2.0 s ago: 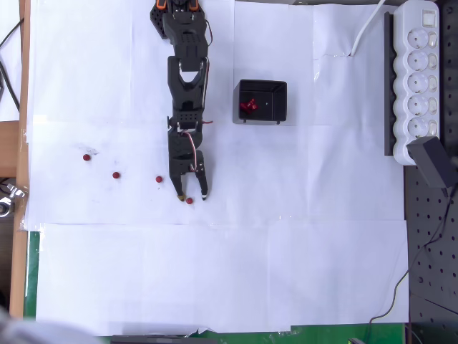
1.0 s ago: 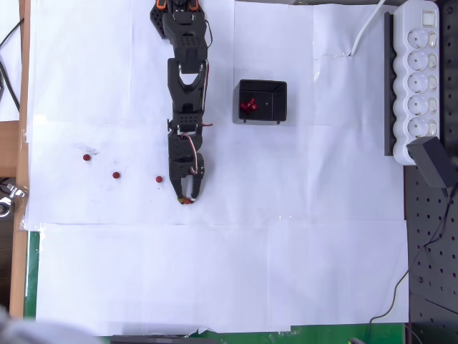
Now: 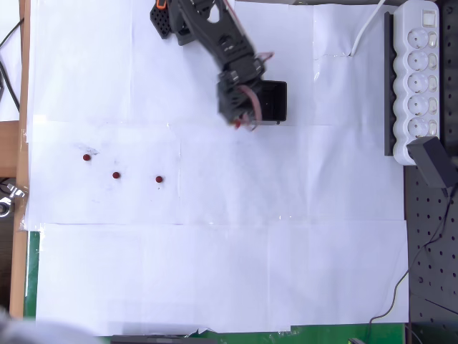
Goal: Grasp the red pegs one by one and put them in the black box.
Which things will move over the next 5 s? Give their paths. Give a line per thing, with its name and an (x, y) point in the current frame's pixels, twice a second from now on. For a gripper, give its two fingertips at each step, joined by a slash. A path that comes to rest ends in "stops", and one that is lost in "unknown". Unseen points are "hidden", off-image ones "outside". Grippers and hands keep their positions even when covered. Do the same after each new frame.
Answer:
red peg: (238, 125) (259, 107) (255, 109) (252, 105) (250, 101) stops
black robot gripper: (233, 124)/(243, 123) (253, 106)/(265, 105) (248, 108)/(263, 107) (215, 131)/(236, 132) (186, 151)/(211, 154) (171, 159)/(194, 162) (155, 167)/(177, 171) (153, 173)/(175, 176) (152, 179)/(174, 182) (152, 179)/(170, 182) (153, 174)/(165, 176)

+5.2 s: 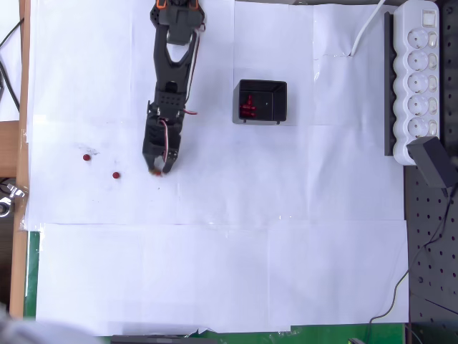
red peg: (158, 173) (213, 131) (256, 99) (254, 106) stops
black robot gripper: (153, 172)/(163, 173) (206, 130)/(218, 131) (249, 98)/(262, 98) (247, 106)/(264, 106) (236, 112)/(259, 114) (182, 130)/(202, 135) (129, 148)/(146, 156) (112, 157)/(128, 165) (108, 167)/(126, 174) (108, 171)/(124, 178) (109, 172)/(122, 178)

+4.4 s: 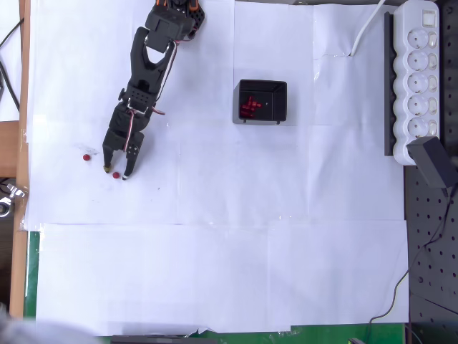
red peg: (116, 175) (116, 175) (115, 175) (155, 153) (221, 116) (252, 102) stops
black robot gripper: (107, 171)/(125, 178) (109, 172)/(123, 178) (110, 173)/(121, 177) (150, 151)/(160, 154) (216, 114)/(227, 115) (245, 99)/(260, 100) (248, 98)/(268, 100) (223, 115)/(249, 118) (153, 130)/(177, 138) (103, 138)/(123, 151) (87, 144)/(105, 159)

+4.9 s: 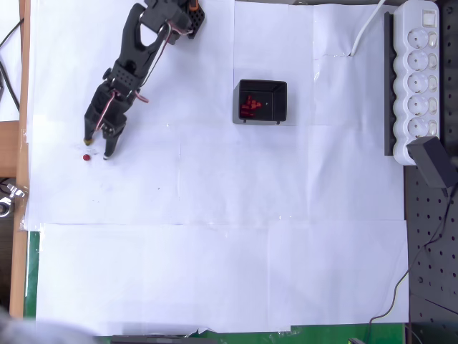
red peg: (87, 157) (87, 157) (87, 157) (87, 157) (87, 157) (86, 157) (91, 152) (159, 125) (245, 100) hidden hidden
black robot gripper: (87, 143)/(105, 158) (83, 149)/(103, 162) (79, 154)/(100, 167) (79, 155)/(99, 168) (80, 156)/(99, 169) (80, 156)/(92, 163) (86, 151)/(95, 155) (154, 123)/(164, 125) (238, 100)/(251, 100) (253, 103)/(271, 104) (230, 110)/(249, 111)

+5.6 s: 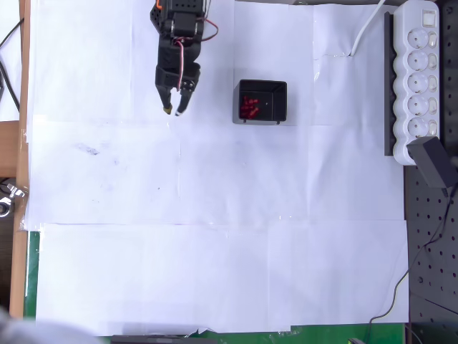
black robot gripper: (168, 112)/(177, 114) (171, 95)/(179, 96) (173, 81)/(180, 82) stops

